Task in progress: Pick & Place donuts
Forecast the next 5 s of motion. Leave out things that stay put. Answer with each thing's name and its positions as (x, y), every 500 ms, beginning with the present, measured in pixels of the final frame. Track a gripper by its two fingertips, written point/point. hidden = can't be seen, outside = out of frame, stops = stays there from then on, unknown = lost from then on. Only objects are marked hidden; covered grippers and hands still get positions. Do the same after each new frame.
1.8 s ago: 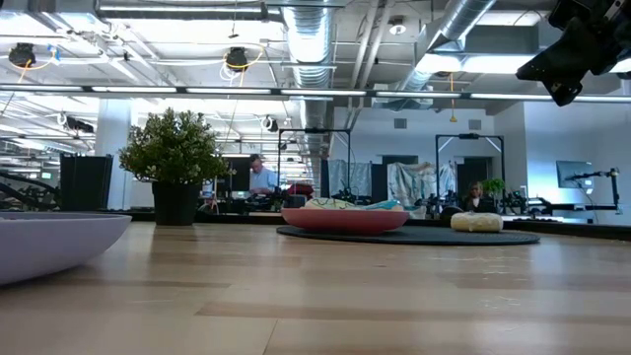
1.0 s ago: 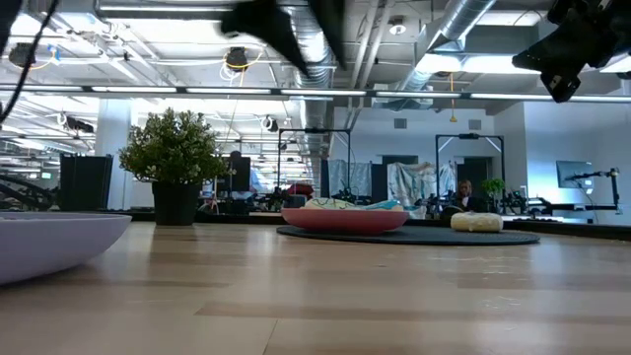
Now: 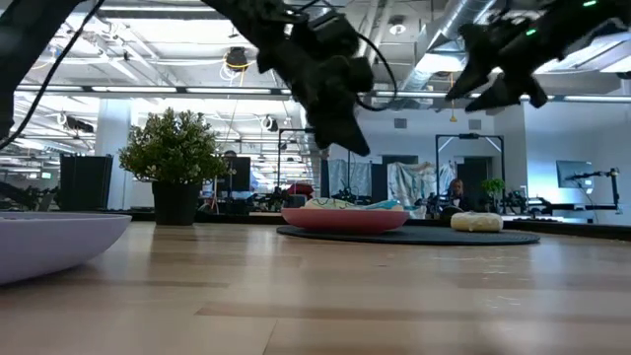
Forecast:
cream donut: (476, 222) (476, 222) (476, 222) (471, 222) (469, 222) (469, 222) (469, 220) (462, 201) (388, 147) (333, 159) (321, 187)
robot's left gripper: (370, 152)/(370, 152) (302, 117)/(302, 117) (276, 104)/(276, 104) (277, 103)/(277, 103) (281, 98)/(281, 98) (281, 97)/(281, 97) (281, 96)/(281, 96) (282, 95)/(282, 95) (287, 89)/(287, 89) (284, 90)/(284, 90) (274, 100)/(274, 100)
robot's right gripper: (449, 98)/(465, 108) (485, 184)/(505, 183) (479, 205)/(503, 203) (475, 219)/(500, 219) (469, 203)/(493, 205) (471, 225)/(493, 224) (472, 225)/(489, 224) (472, 202)/(483, 203) (390, 142)/(399, 151) (333, 164)/(342, 170) (323, 182)/(338, 191)

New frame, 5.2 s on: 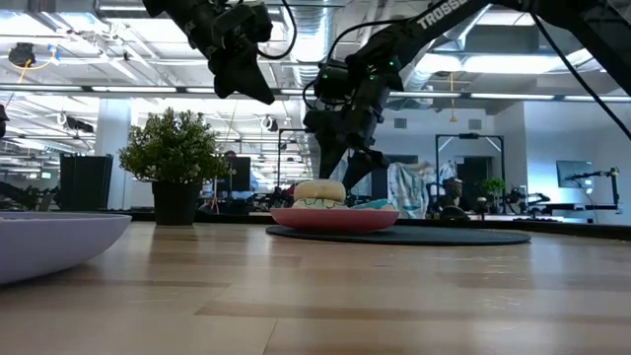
blue sprinkled donut: hidden hidden hidden hidden hidden hidden hidden hidden (471, 121) (359, 164) (360, 192)
robot's left gripper: (274, 100)/(274, 100) (274, 103)/(274, 103) (291, 82)/(291, 82) (313, 28)/(313, 28) outside outside outside outside outside outside (242, 0)/(242, 0)
robot's right gripper: (324, 180)/(342, 190) (369, 129)/(383, 142) (495, 97)/(516, 116) (589, 91)/(602, 111) outside outside outside outside (459, 116)/(467, 127) (366, 165)/(374, 171) (367, 190)/(377, 191)

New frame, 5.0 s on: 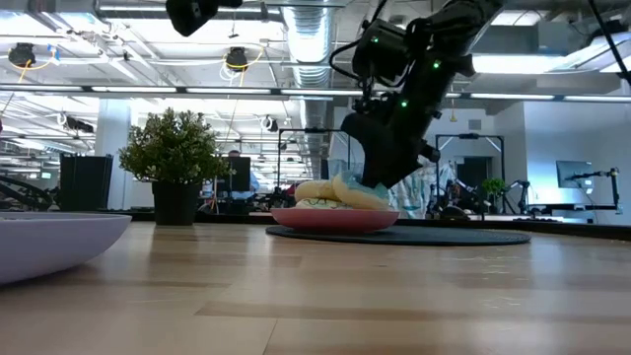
robot's left gripper: (242, 0)/(242, 0) (241, 3)/(241, 3) (261, 3)/(261, 3) (211, 56)/(211, 56) (157, 30)/(157, 30) (145, 46)/(145, 46) (145, 66)/(145, 66) (150, 72)/(150, 72) stops
robot's right gripper: (367, 190)/(377, 191) (371, 186)/(388, 187) (393, 123)/(409, 130) (439, 72)/(454, 89) (476, 67)/(499, 88) (480, 63)/(509, 86) (507, 87)/(536, 104) outside outside outside outside

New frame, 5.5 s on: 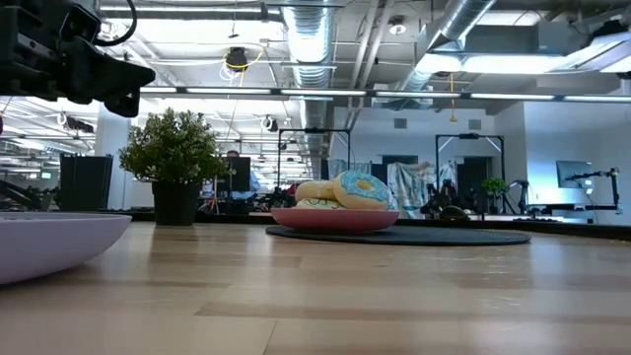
blue frosted donut: hidden (444, 32) hidden hidden (1, 199) hidden hidden hidden hidden hidden hidden
robot's right gripper: outside outside/(378, 25) outside outside outside/(32, 196) (12, 71)/(73, 135) outside (337, 49)/(335, 54) (520, 141)/(520, 141) (532, 148)/(532, 148) (513, 103)/(513, 103)

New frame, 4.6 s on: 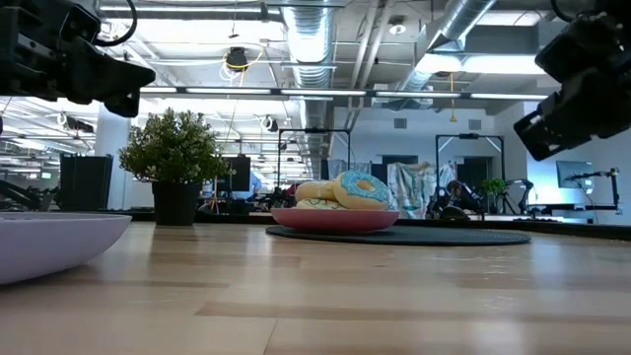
robot's right gripper: (527, 138)/(527, 139) (514, 92)/(514, 92) (522, 72)/(522, 72) (513, 77)/(513, 77) (508, 80)/(508, 80) stops

